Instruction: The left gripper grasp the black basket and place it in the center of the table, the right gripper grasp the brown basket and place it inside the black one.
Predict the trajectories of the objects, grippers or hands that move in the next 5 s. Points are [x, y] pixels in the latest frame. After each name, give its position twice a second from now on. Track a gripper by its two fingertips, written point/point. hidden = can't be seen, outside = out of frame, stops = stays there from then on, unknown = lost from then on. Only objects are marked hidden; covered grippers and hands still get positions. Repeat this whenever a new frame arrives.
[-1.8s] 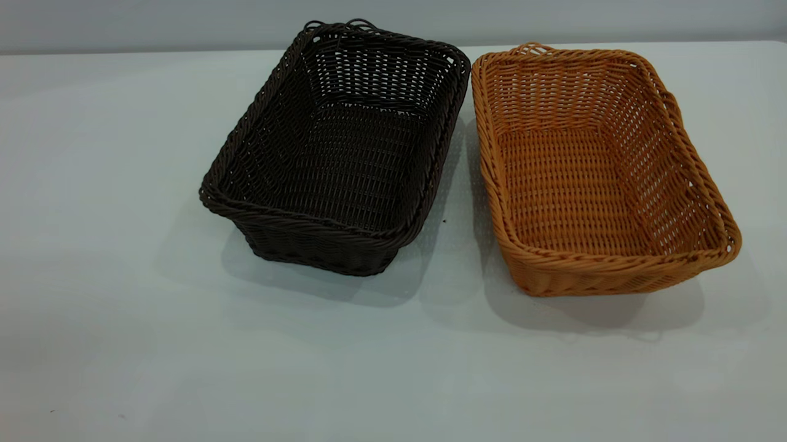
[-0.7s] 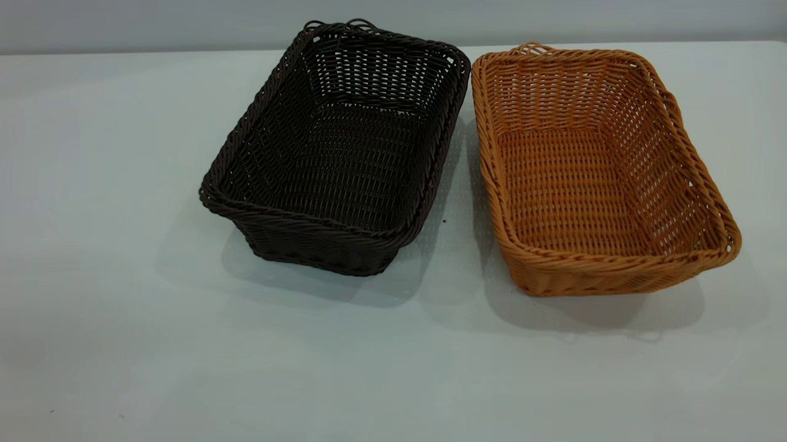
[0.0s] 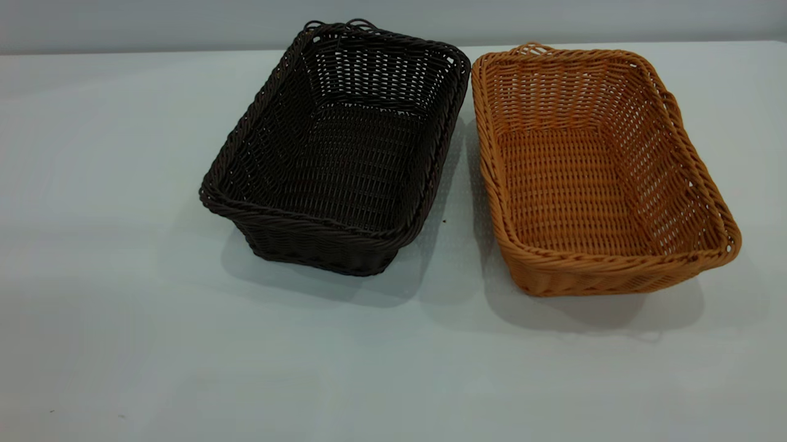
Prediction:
black wicker basket: [338, 150] [338, 150] [338, 150] [338, 150] [344, 144] [339, 139] [334, 134] [308, 84] [291, 50] [290, 53] [282, 78]
brown wicker basket: [596, 171] [596, 171] [596, 171] [596, 171] [598, 171] [601, 171] [604, 171] [605, 171] [605, 171] [603, 153] [637, 47]
robot's left gripper: outside outside outside [201, 32]/[247, 41] [263, 51]/[304, 60] [284, 50]/[324, 56] [304, 78]/[314, 81] outside outside outside outside
robot's right gripper: outside outside outside outside outside outside outside [688, 137]/[750, 207] [593, 220]/[632, 288] [577, 242]/[602, 287] [661, 138]/[664, 145]

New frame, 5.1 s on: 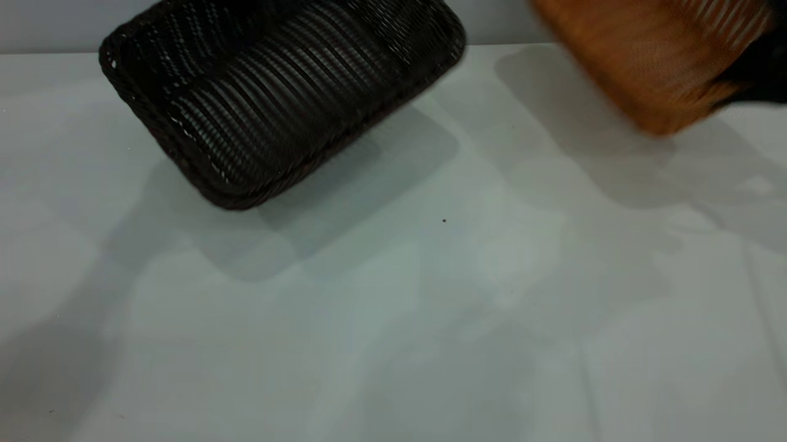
black wicker basket: [280, 83] [361, 158] [379, 219] [381, 219] [381, 219] [381, 219] [378, 219] stops
brown wicker basket: [646, 22] [634, 6] [649, 2] [636, 2] [464, 62] [325, 141] [342, 157] [360, 163] [373, 182] stops
robot's left gripper: outside [412, 44]/[413, 50] [440, 94]/[441, 110] outside/[421, 34] outside outside outside outside outside outside outside
robot's right gripper: [704, 94]/[707, 100] [716, 48]/[719, 54] [730, 39]/[733, 45] [751, 3]/[754, 9] [614, 99]/[619, 105] [500, 187]/[507, 191] [516, 201]/[523, 205] [528, 203]/[535, 206] [510, 185]/[560, 208] outside outside

